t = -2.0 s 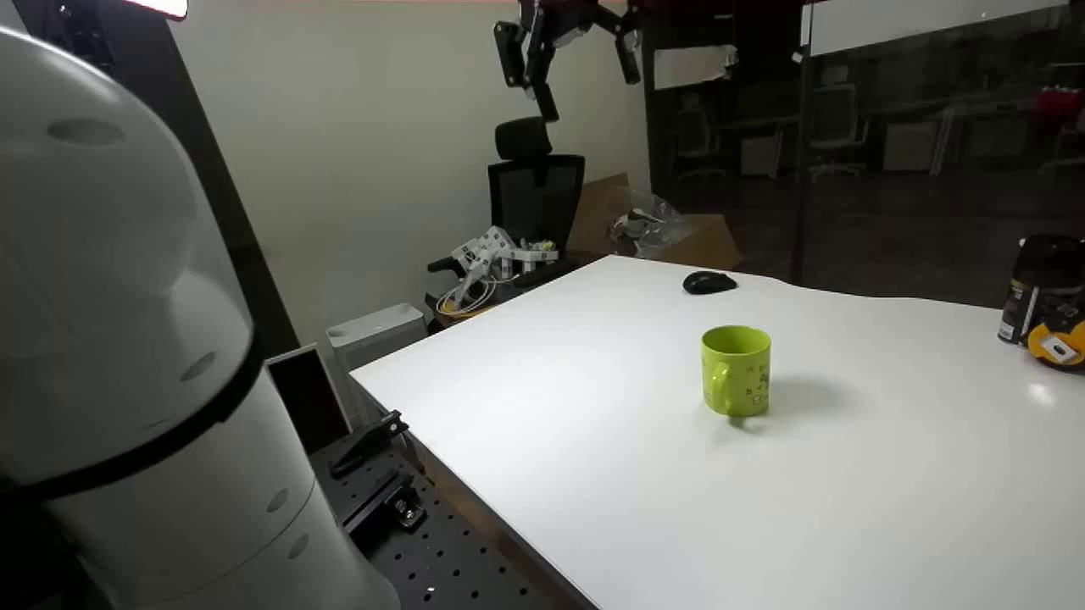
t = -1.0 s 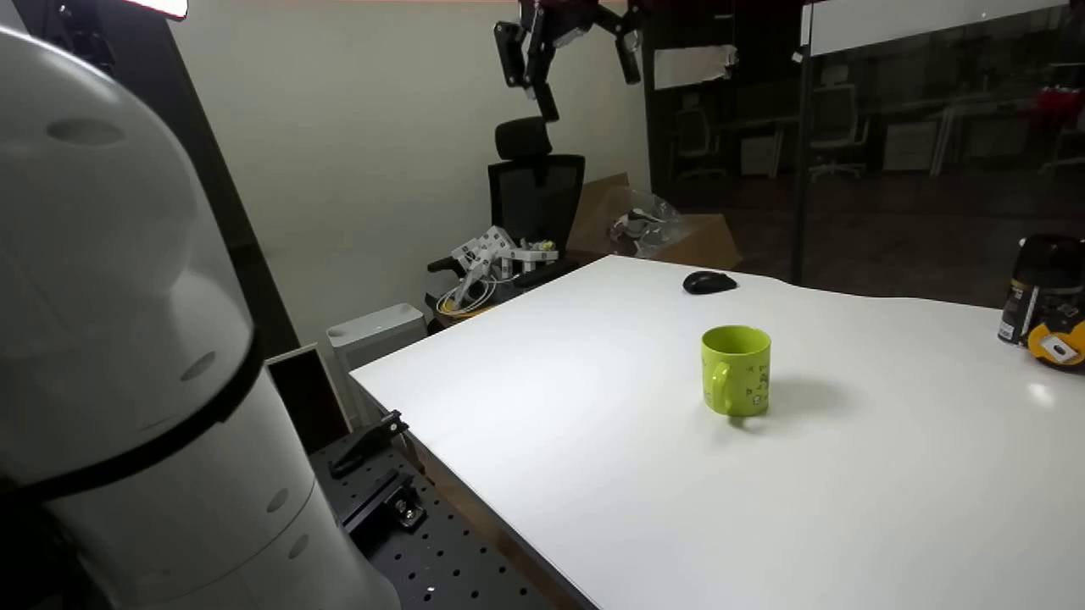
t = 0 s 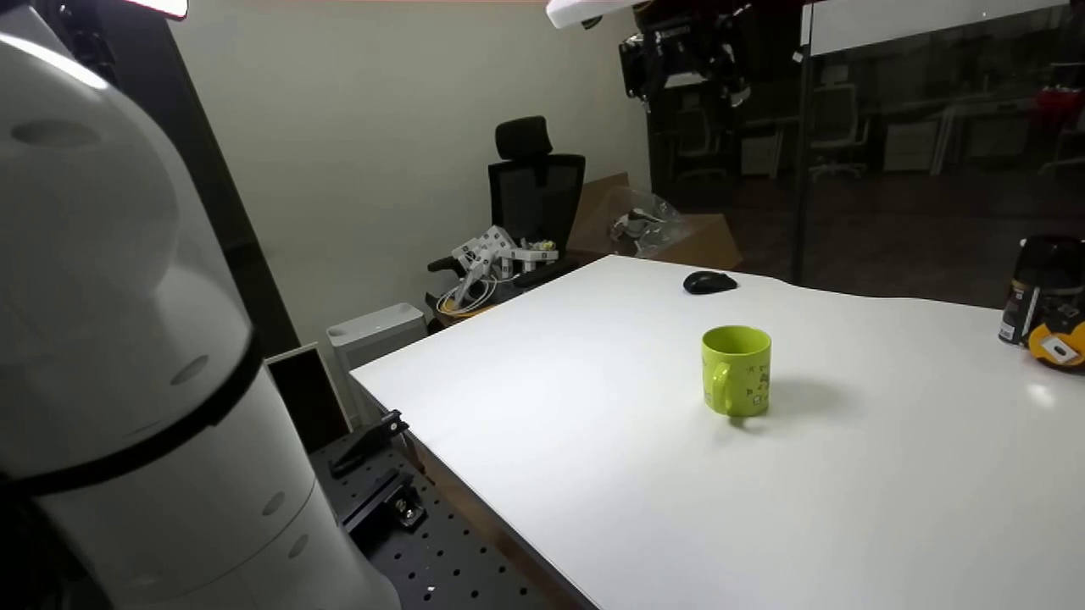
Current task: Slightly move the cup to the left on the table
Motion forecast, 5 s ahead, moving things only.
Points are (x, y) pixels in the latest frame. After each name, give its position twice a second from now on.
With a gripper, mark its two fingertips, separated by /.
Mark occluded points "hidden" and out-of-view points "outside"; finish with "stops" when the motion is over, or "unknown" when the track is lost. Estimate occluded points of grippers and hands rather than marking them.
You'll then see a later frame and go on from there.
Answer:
gripper: (735, 128)/(669, 130) (800, 176)/(734, 170) (790, 223)/(729, 207) (752, 309)/(694, 282) (754, 330)/(687, 308) (774, 340)/(698, 339) (751, 345)/(683, 341) (744, 354)/(676, 348) (731, 371)/(664, 360) (741, 390)/(674, 370) (748, 400)/(702, 384)

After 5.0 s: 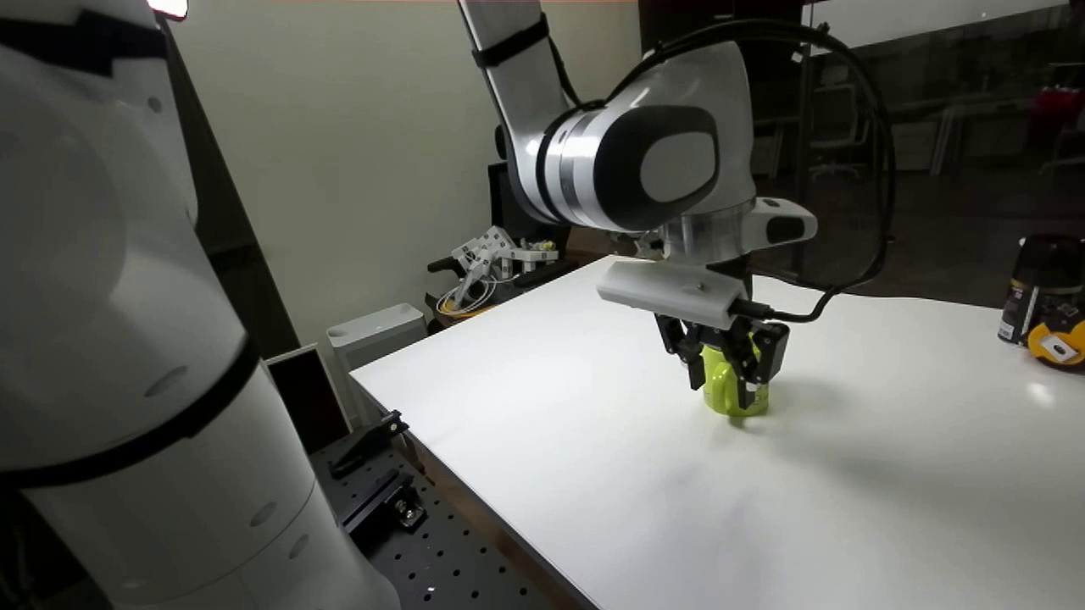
gripper: (748, 400)/(702, 384) (737, 390)/(726, 388) (726, 382)/(725, 382) (738, 368)/(737, 368) (759, 362)/(726, 360) (785, 360)/(710, 357) (806, 332)/(728, 332) (806, 332)/(730, 331) (781, 337)/(714, 330) (784, 344)/(720, 333) (794, 356)/(730, 341)

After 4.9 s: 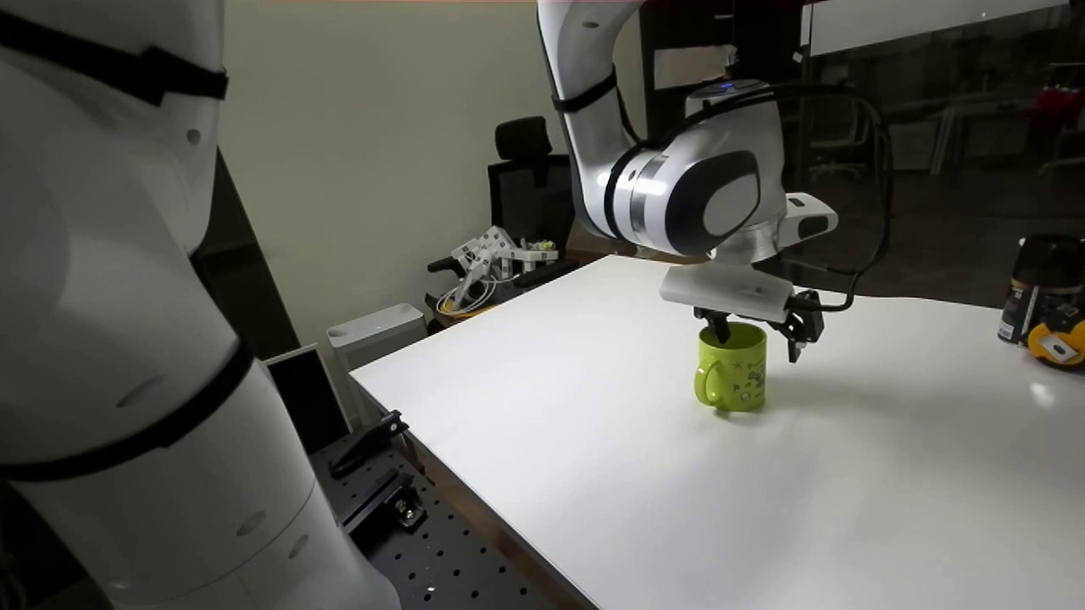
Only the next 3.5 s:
green mug: (731, 368) (731, 368) (715, 363) (698, 359) (672, 363) (651, 366) stops
gripper: (793, 355)/(728, 340) (791, 359)/(741, 346) (768, 356)/(750, 351) (737, 354)/(728, 353) (699, 361)/(658, 360) (739, 316)/(677, 334) (743, 272)/(681, 291) (741, 273)/(679, 291)

